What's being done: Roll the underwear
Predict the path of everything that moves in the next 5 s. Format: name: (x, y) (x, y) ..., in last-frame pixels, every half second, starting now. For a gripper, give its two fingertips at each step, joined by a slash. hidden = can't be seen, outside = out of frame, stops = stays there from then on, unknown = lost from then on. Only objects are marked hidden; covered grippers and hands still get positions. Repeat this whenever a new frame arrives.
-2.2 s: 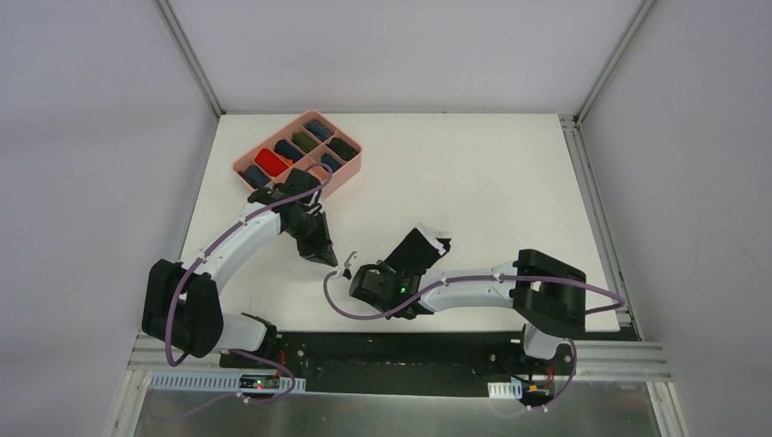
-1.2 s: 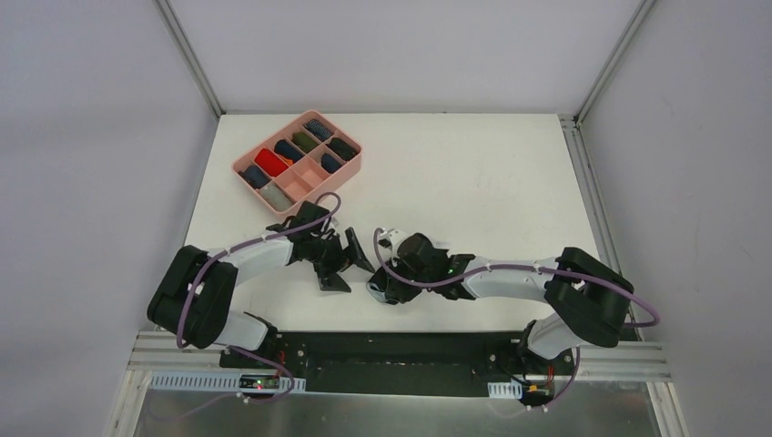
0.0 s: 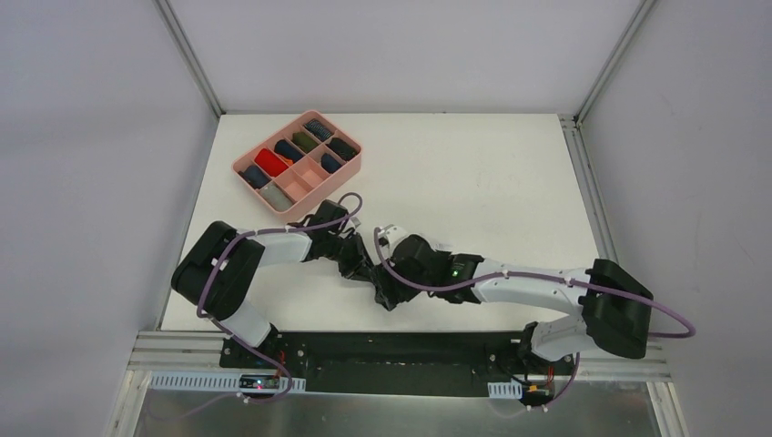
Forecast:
robot's right gripper: (377, 299)/(398, 283) (378, 305)/(394, 286) (388, 291)/(388, 291) (392, 291)/(392, 291) (386, 296)/(386, 296) (388, 297)/(388, 297) (386, 297)/(386, 297) (385, 294)/(392, 298) (393, 290)/(409, 296) stops

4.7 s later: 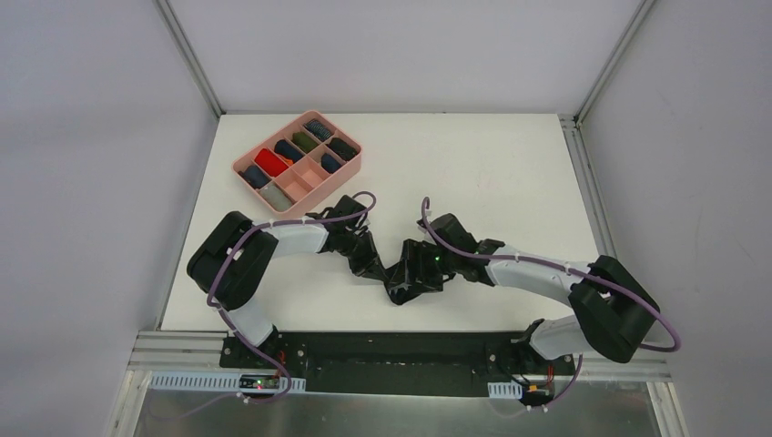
robot's right gripper: (389, 287)/(409, 291) (391, 283)/(411, 287) (385, 279)/(404, 284) (389, 287)/(394, 288) (394, 289)/(394, 289) (395, 289)/(395, 289) (394, 289)/(395, 289) (392, 282)/(402, 289) (405, 286)/(407, 286) (393, 289)/(393, 289) (394, 288)/(394, 288)

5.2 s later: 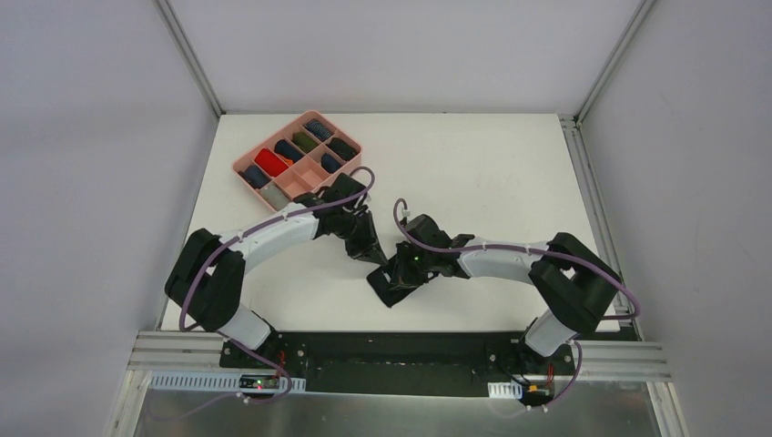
black underwear: (402, 276) (402, 276) (401, 276) (399, 275) (399, 275) (398, 275) (399, 275) (399, 275) (394, 279) (388, 284) (388, 287)
robot's left gripper: (386, 262)/(387, 261) (380, 276)/(381, 276) (380, 274)/(381, 274) (380, 274)/(381, 274) (380, 274)/(381, 274) (380, 274)/(381, 274) (380, 274)/(381, 274) (380, 274)/(380, 274) (374, 253)/(376, 253) (349, 288)/(372, 273) (355, 288)/(372, 276)
robot's right gripper: (390, 287)/(390, 287) (390, 287)/(390, 287) (391, 289)/(402, 286) (379, 297)/(395, 281) (381, 300)/(397, 285) (372, 289)/(389, 275) (376, 301)/(391, 288) (384, 293)/(387, 291) (383, 291)/(383, 291) (374, 297)/(374, 297) (373, 303)/(374, 303)

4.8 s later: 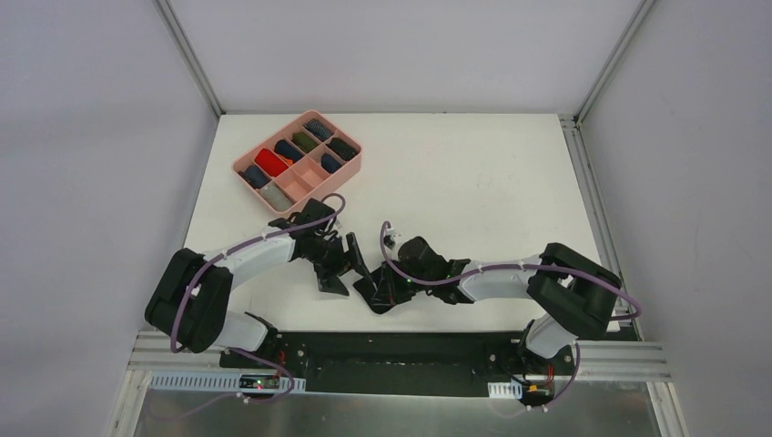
robot's left gripper: (349, 291)/(371, 277) (366, 282)/(367, 282) (365, 282)/(366, 281) (364, 282)/(365, 281) (364, 280)/(365, 279) (361, 271)/(368, 264) (357, 276)/(367, 267) (364, 279)/(370, 274) (378, 274)/(382, 271) stops
robot's right gripper: (373, 302)/(374, 301) (374, 304)/(374, 304) (370, 302)/(391, 290) (372, 308)/(388, 293) (379, 299)/(380, 298) (377, 299)/(378, 298) (380, 300)/(381, 300) (384, 298)/(384, 299) (383, 296)/(384, 297) (382, 290)/(386, 297) (388, 292)/(396, 300)

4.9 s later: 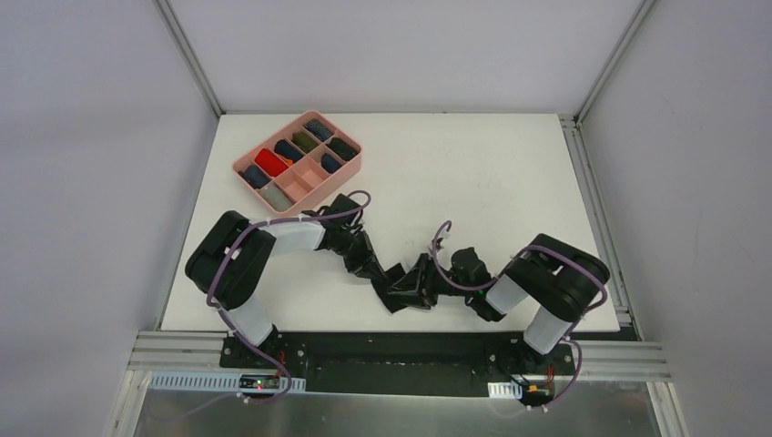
black underwear: (397, 287) (397, 288) (396, 289) (396, 289) (396, 289) (393, 291) (383, 293) stops
robot's right gripper: (388, 290)/(394, 298) (396, 287)/(411, 291) (396, 299)/(412, 300) (387, 301)/(402, 301) (387, 299)/(399, 300) (389, 301)/(390, 301) (388, 304)/(388, 304) (383, 304)/(384, 304) (389, 298)/(401, 296) (368, 310)/(385, 297) (383, 301)/(384, 301)

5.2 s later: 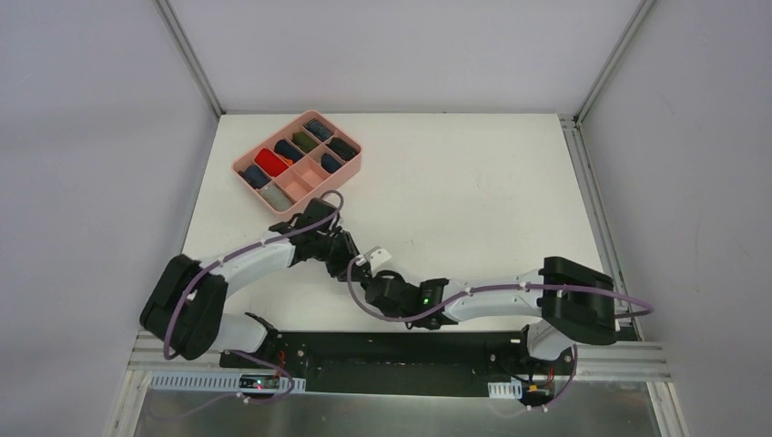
robot's left gripper: (368, 278)/(373, 273) (351, 289)/(374, 268) (350, 294)/(374, 275) (364, 285)/(365, 285) (364, 288)/(365, 287) (363, 287)/(364, 286) (360, 282)/(372, 269) (363, 276)/(369, 270) (372, 277)/(374, 275) (380, 278)/(382, 276) (381, 283)/(383, 282)
robot's right gripper: (384, 301)/(384, 300) (378, 301)/(379, 301) (376, 304)/(377, 304) (372, 306)/(381, 305) (367, 317)/(389, 304) (379, 311)/(380, 310) (385, 310)/(386, 310) (383, 308)/(384, 308) (381, 307)/(382, 307) (379, 302)/(391, 303) (399, 303)/(421, 299)

